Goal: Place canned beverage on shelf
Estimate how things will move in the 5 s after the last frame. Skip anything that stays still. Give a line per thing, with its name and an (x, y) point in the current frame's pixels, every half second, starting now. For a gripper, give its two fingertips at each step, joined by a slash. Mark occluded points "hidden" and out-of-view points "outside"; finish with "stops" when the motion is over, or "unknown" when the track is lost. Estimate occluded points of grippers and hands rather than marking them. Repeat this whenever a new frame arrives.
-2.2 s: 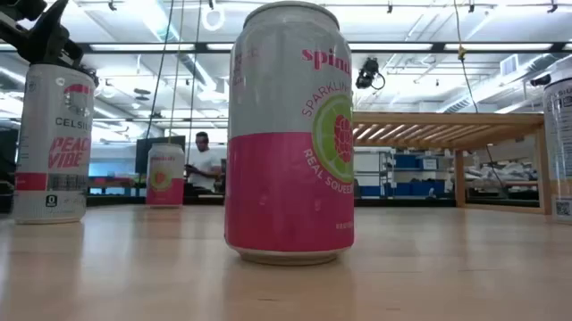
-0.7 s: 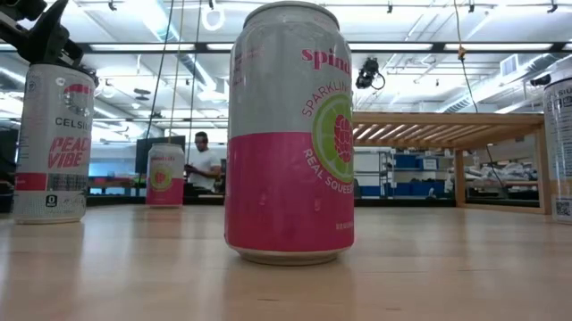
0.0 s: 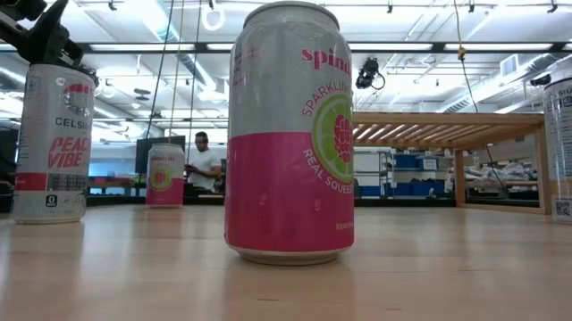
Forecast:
robot's left gripper: outside outside outside (100, 6)/outside stops
robot's right gripper: outside outside outside outside outside outside outside outside outside outside/(447, 20) outside/(448, 17)

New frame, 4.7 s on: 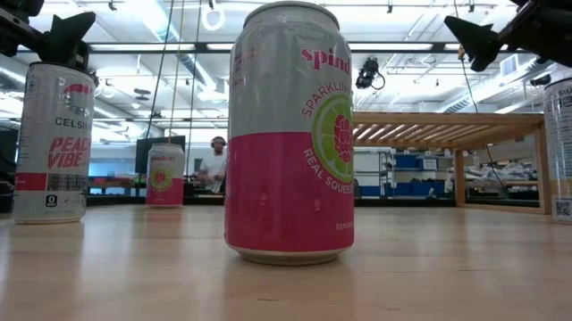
robot's left gripper: (100, 6)/outside (100, 6)/outside (100, 7)/outside (100, 6)/outside (100, 6)/outside (100, 8)/outside (100, 11)/outside (99, 26)/outside stops
robot's right gripper: outside/(444, 22) outside/(452, 10) outside outside/(437, 4) outside/(443, 19) outside/(454, 17) (532, 6)/(476, 47) (570, 32)/(497, 65) outside/(512, 46) outside/(500, 30) outside/(521, 74)

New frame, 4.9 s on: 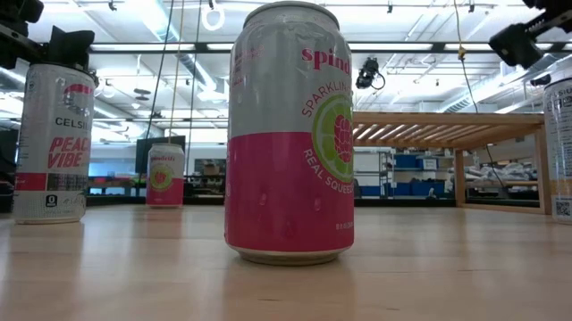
white and orange Celsius can: (565, 150) (565, 150) (565, 150) (565, 150) (564, 150) (562, 150) (560, 150) (535, 122) (488, 82) (441, 55) (415, 57)
robot's right gripper: outside/(526, 68) outside/(531, 93) outside/(533, 97) outside/(537, 103) outside/(537, 121) outside/(545, 128) outside/(542, 128) (557, 81)/(517, 103) (497, 42)/(474, 61) (439, 19)/(434, 36) (409, 35)/(413, 46)

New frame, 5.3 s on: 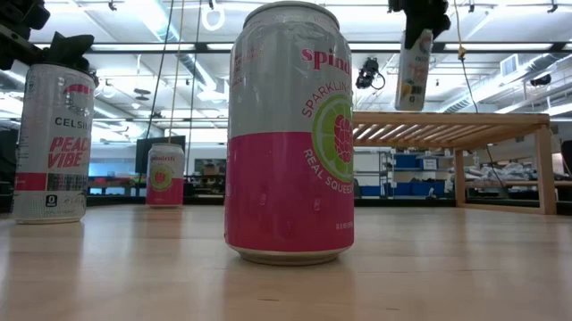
white and orange Celsius can: (413, 70) (425, 78) (436, 82) (442, 87) (442, 87) (441, 88) (438, 90) (441, 89) stops
robot's right gripper: (408, 48)/(416, 57) (415, 60)/(431, 65) (423, 66)/(441, 70) (428, 77)/(446, 80) (428, 77)/(447, 80) (428, 76)/(447, 80) (426, 76)/(448, 81) (427, 76)/(449, 80) (427, 76)/(449, 80) (429, 74)/(453, 77) (427, 71)/(453, 73)

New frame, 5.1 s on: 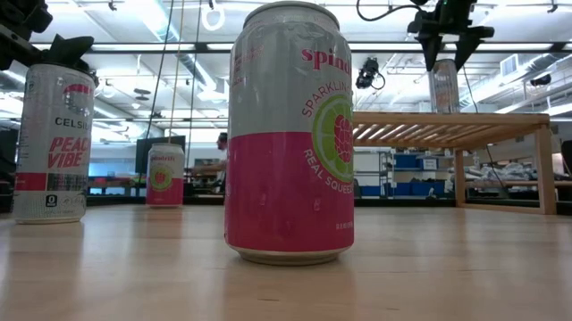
robot's right gripper: (428, 71)/(454, 73) (427, 71)/(453, 73) (428, 71)/(453, 73) (430, 71)/(452, 73) (432, 70)/(453, 72) (432, 70)/(453, 72) (432, 70)/(452, 72) (430, 69)/(450, 72) (430, 69)/(450, 72) (428, 57)/(449, 61) (424, 46)/(444, 52)

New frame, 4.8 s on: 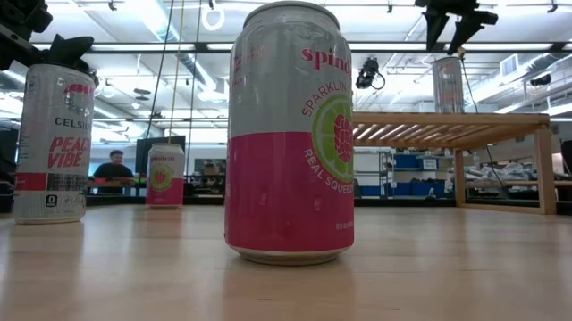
robot's right gripper: (427, 50)/(447, 56) (413, 38)/(430, 48) (429, 18)/(446, 26) (459, 17)/(481, 24) (445, 60)/(468, 66) (441, 57)/(462, 67) (436, 50)/(453, 65) (434, 48)/(450, 65) (439, 47)/(454, 60) (444, 43)/(464, 56) (437, 47)/(460, 55)

